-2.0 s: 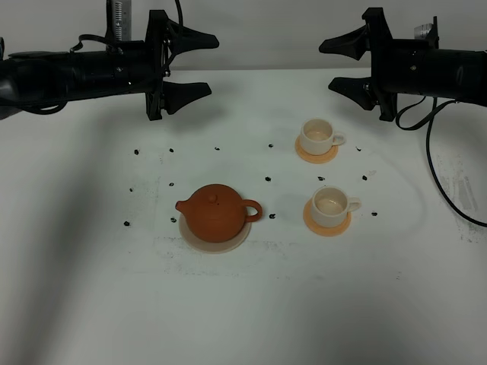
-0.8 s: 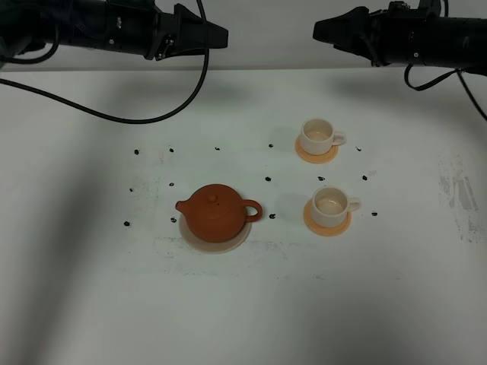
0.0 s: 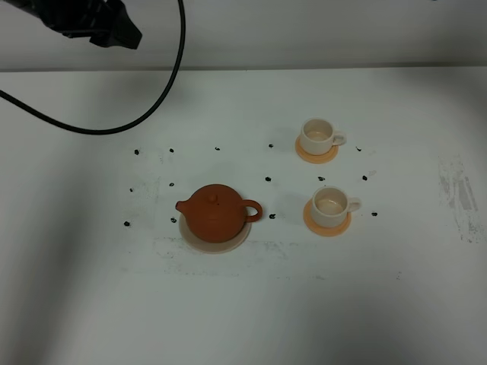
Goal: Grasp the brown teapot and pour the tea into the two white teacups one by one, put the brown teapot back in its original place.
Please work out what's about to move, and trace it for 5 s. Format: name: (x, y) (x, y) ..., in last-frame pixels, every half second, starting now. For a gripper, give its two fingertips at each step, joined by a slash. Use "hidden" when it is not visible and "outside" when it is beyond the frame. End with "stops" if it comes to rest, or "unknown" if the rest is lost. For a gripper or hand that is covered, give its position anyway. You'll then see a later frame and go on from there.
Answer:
left gripper: (142, 35)/(137, 46) (106, 61)/(101, 74) (139, 76)/(132, 94) (172, 92)/(162, 114) (196, 113)/(186, 135) (212, 142)/(202, 159) (229, 157)/(218, 171) (246, 167)/(235, 184) (245, 184)/(235, 201) (248, 186)/(238, 202) (257, 194)/(247, 210)

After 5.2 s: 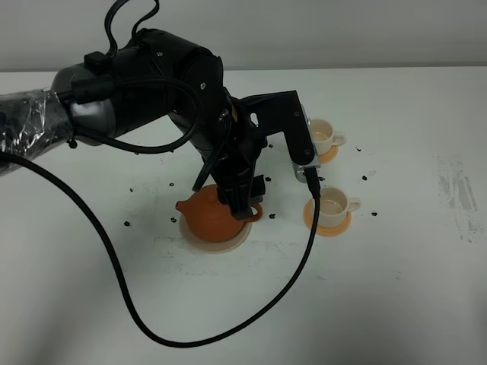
left gripper: (259, 197)/(250, 212) (262, 209)/(257, 219) (264, 215)/(261, 228) (263, 223)/(262, 238) (263, 230)/(263, 245) (260, 235)/(259, 249) (258, 240)/(257, 255) (265, 232)/(264, 246) (270, 235)/(270, 249) (267, 248)/(266, 263) (259, 254)/(258, 269)

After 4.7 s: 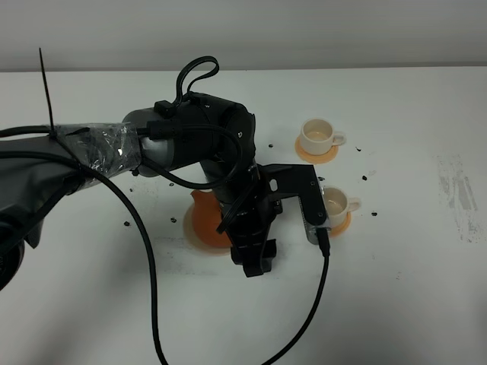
left gripper: (264, 252)/(263, 268) (256, 256)/(254, 271) (252, 256)/(250, 271) (248, 257)/(246, 272) (242, 264)/(240, 278) (242, 264)/(241, 278) (245, 263)/(243, 278) (257, 265)/(256, 279) (264, 264)/(264, 278) (266, 265)/(266, 280) (278, 267)/(278, 283)

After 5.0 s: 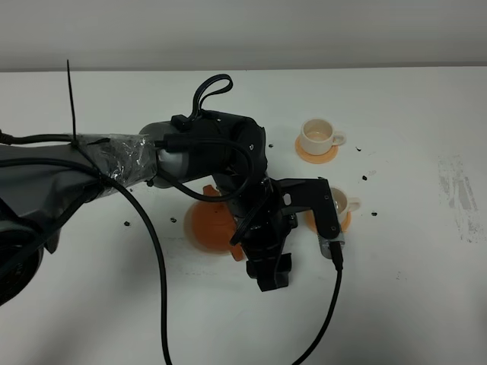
left gripper: (279, 268)/(279, 283) (307, 263)/(304, 278) (305, 288)/(300, 304) (301, 284)/(294, 303) (287, 258)/(280, 277) (269, 252)/(262, 270) (257, 257)/(250, 274) (250, 260)/(241, 276) (238, 265)/(230, 281) (230, 269)/(221, 284) (219, 271)/(211, 286)

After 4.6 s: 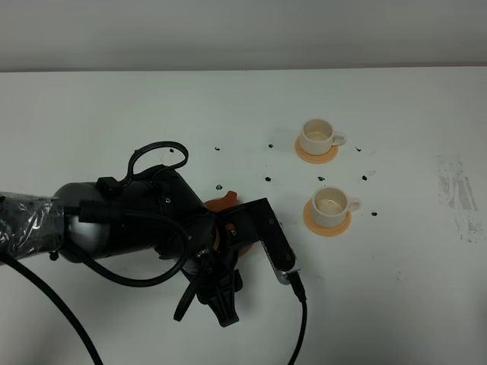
left gripper: (229, 270)/(220, 284) (218, 271)/(210, 286) (207, 271)/(200, 287) (205, 275)/(197, 292) (200, 267)/(191, 287) (164, 222)/(146, 252) (191, 225)/(171, 254) (201, 237)/(182, 264) (202, 238)/(183, 263) (196, 246)/(187, 257) (197, 239)/(192, 246)

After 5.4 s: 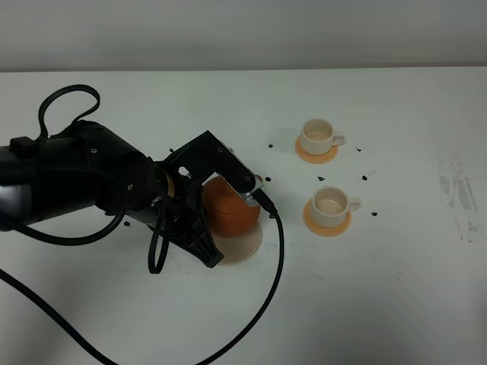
brown teapot: (230, 206) (254, 160) (284, 170) (283, 161) (289, 166) (292, 168) (293, 167) (294, 165) (297, 162) stops
left gripper: (203, 221)/(199, 227) (225, 169)/(221, 176) (251, 172)/(249, 179) (248, 156)/(248, 164) (254, 158)/(253, 165) (258, 156)/(256, 163) (261, 151)/(259, 158) (264, 147)/(261, 154) (270, 140)/(266, 147) (275, 137)/(271, 144) (278, 137)/(274, 143)

